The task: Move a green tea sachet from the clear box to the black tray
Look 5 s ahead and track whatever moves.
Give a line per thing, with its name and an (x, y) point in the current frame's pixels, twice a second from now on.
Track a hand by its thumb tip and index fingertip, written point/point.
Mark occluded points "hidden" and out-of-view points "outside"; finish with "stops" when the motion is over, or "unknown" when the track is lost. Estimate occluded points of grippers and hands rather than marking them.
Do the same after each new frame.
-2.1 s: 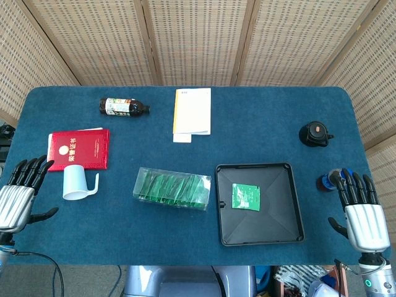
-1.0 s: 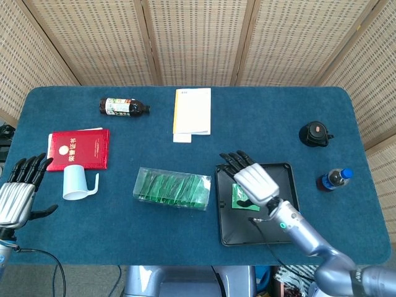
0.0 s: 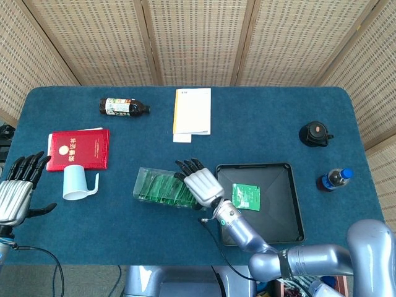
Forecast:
clear plastic box with hinged lid: (172, 189) (171, 187) (170, 184) (171, 179) (171, 173) stops
right robot hand: (194, 208)/(174, 176) (190, 200)/(174, 174) (187, 183)/(175, 160) (188, 166)/(181, 144) (192, 161)/(187, 143) (186, 174)/(177, 160) (183, 196)/(173, 187) (178, 196)/(169, 188) stops

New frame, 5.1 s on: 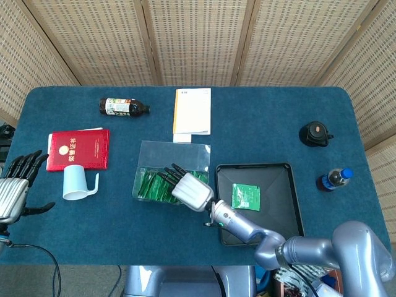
right robot hand: (178, 196)/(169, 188) (178, 196)/(169, 187) (180, 195)/(172, 187) (183, 194)/(175, 186) (186, 193)/(178, 185) (188, 190)/(181, 182) (189, 188)/(182, 180) (187, 190)/(180, 182) stops

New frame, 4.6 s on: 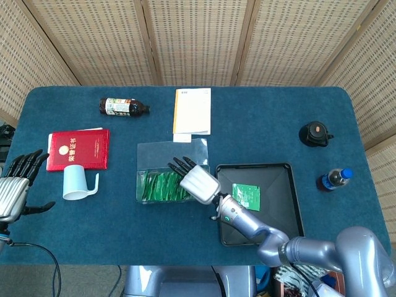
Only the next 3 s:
green tea sachet: hidden hidden hidden (183, 180) (198, 175) (237, 184) (256, 203)
right robot hand: (185, 189)/(178, 182) (184, 189)/(177, 182) (183, 187)/(177, 180) (187, 183)/(181, 176) (204, 178)/(199, 170) (246, 187)/(240, 179) (275, 201)/(260, 178)

